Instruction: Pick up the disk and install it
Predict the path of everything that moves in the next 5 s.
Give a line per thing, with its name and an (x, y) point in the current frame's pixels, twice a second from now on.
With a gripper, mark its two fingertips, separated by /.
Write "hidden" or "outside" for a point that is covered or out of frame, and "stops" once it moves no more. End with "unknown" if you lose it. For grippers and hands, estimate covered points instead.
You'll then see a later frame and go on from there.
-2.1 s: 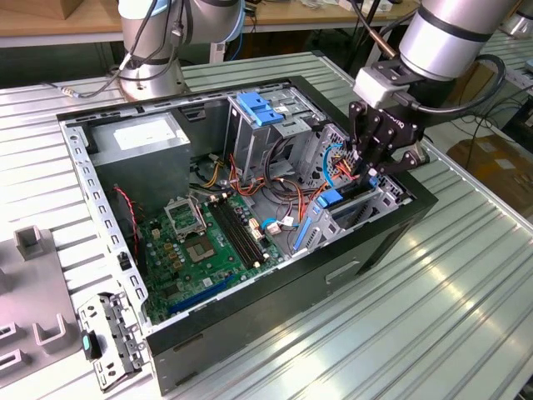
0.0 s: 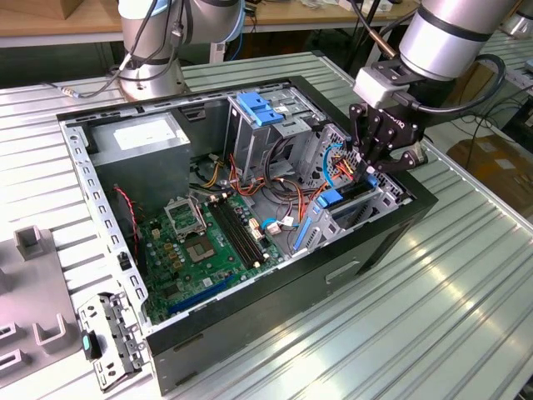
gripper: (362, 175)/(362, 176) (360, 176)/(360, 176) (358, 177)/(358, 177) (360, 173)/(360, 174) (363, 168)/(363, 169) (363, 167)/(363, 167) (363, 161)/(363, 161) (355, 149)/(355, 149) (347, 139)/(347, 140) stops

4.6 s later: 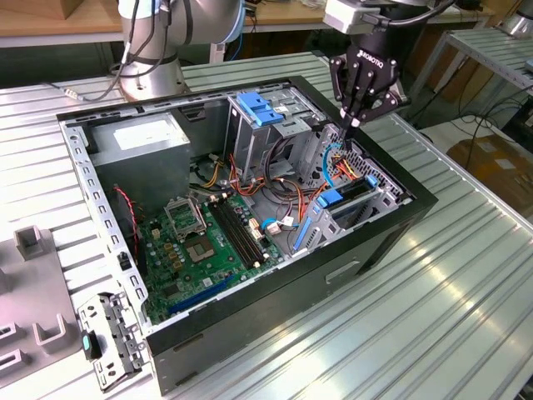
gripper: (347, 135)/(348, 135) (346, 139)/(346, 139) (345, 141)/(349, 144) (343, 142)/(353, 150) (345, 142)/(354, 149) (346, 145)/(354, 150) (348, 148)/(351, 150) (348, 150)/(351, 152) stops

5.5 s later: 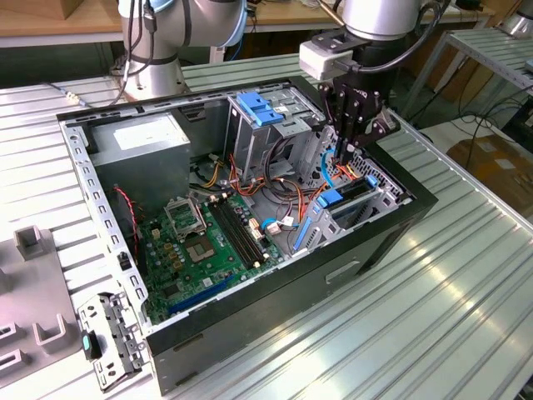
gripper: (344, 155)/(347, 157) (346, 161)/(348, 164) (349, 170)/(352, 172) (349, 170)/(352, 173) (350, 173)/(353, 175) (350, 174)/(353, 177) stops

